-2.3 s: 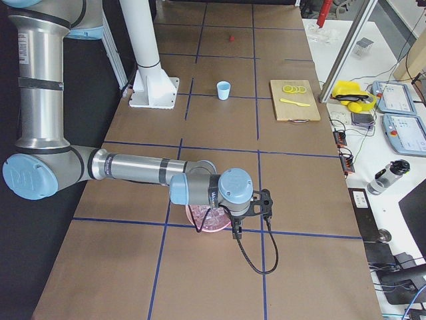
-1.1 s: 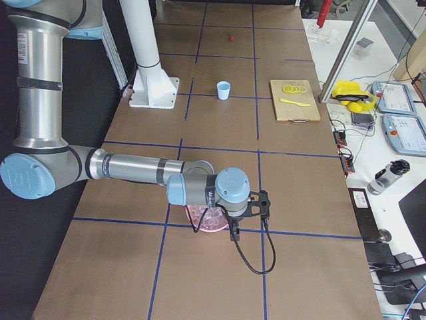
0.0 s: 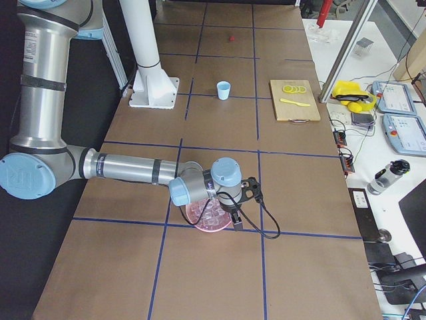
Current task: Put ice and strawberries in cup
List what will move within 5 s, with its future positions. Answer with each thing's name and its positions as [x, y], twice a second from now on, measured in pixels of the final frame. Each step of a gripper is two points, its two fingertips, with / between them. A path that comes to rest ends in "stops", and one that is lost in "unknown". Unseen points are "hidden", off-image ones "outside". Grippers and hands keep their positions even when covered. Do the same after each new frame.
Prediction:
clear ice cube: [224, 216] [224, 216] [224, 216] [224, 216] [224, 216] [224, 216] [224, 216] [224, 216] [225, 215] [228, 204] [238, 168]
robot's right gripper: [230, 205]/[237, 226] [227, 199]/[234, 217] [224, 202]/[230, 217] [220, 203]/[225, 215] [221, 205]/[226, 216] [220, 205]/[225, 216] [219, 206]/[223, 217] [218, 207]/[222, 217] [219, 210]/[221, 214] [222, 206]/[224, 210] [234, 175]/[236, 180]

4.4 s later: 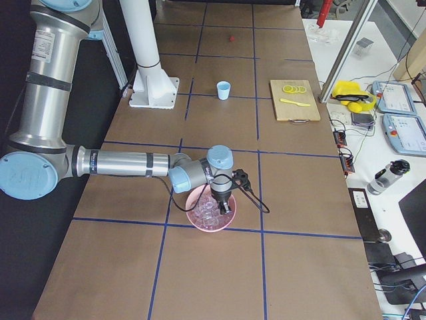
clear ice cube: [226, 213] [235, 177] [245, 141] [244, 110] [231, 84] [227, 80] [225, 79] [224, 81] hidden hidden hidden
robot's right gripper: [221, 208]/[223, 212] [229, 185]/[231, 190] [246, 143]/[248, 147] [242, 102]/[243, 106] [230, 81]/[230, 84] [226, 76]/[226, 79] [224, 76]/[225, 79] [224, 78]/[224, 81] [223, 77]/[223, 82] [223, 75]/[224, 81] [231, 79]/[233, 91]

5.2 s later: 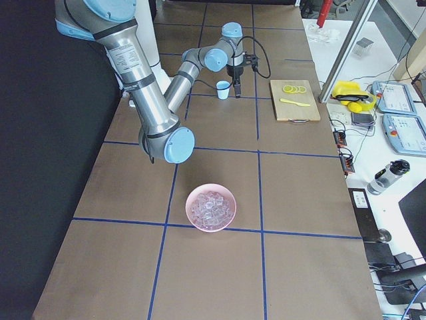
robot's right gripper: [236, 86]/[238, 98] [237, 117]/[242, 131] [225, 155]/[232, 171] [216, 181]/[223, 199] [214, 192]/[220, 209] [213, 203]/[217, 215] [212, 208]/[215, 218] [210, 207]/[214, 217] [209, 207]/[213, 218] stops

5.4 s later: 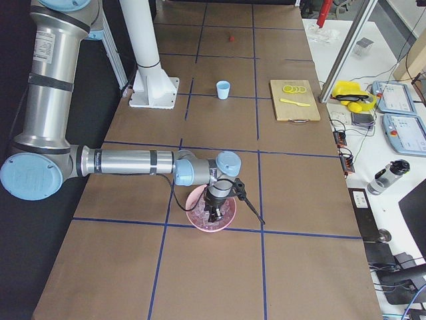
clear ice cube: [214, 221] [214, 220] [214, 220] [216, 214] [231, 182] [246, 151] [241, 125] [235, 99] [231, 83] hidden hidden
robot's right gripper: [207, 210]/[210, 221] [206, 210]/[210, 221] [207, 212]/[209, 219] [207, 211]/[209, 216] [212, 188]/[214, 193] [239, 149]/[241, 153] [245, 103]/[246, 106] [235, 83]/[235, 85] [228, 80]/[228, 83] [222, 81]/[222, 83] [222, 80]/[221, 83]

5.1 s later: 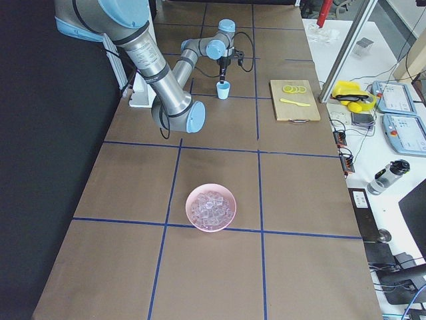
robot's right gripper: [222, 80]/[221, 83] [222, 77]/[222, 85] [225, 75]/[224, 84] [232, 81]/[232, 93] [229, 114]/[232, 128] [215, 159]/[222, 176] [209, 184]/[216, 202] [209, 194]/[216, 211] [206, 196]/[213, 210] [204, 198]/[210, 210] [204, 199]/[209, 211]

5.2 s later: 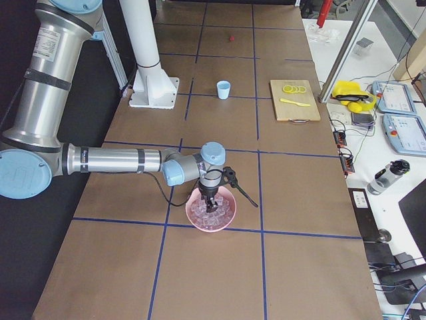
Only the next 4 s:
clear ice cube: [211, 209] [211, 209] [211, 207] [213, 199] [225, 170] [237, 141] [239, 108] [233, 89] [225, 85]
robot's right gripper: [204, 199]/[209, 211] [204, 200]/[209, 210] [206, 203]/[207, 207] [205, 198]/[207, 202] [209, 175]/[210, 180] [232, 143]/[234, 148] [238, 103]/[239, 107] [231, 83]/[231, 86] [223, 80]/[223, 83]

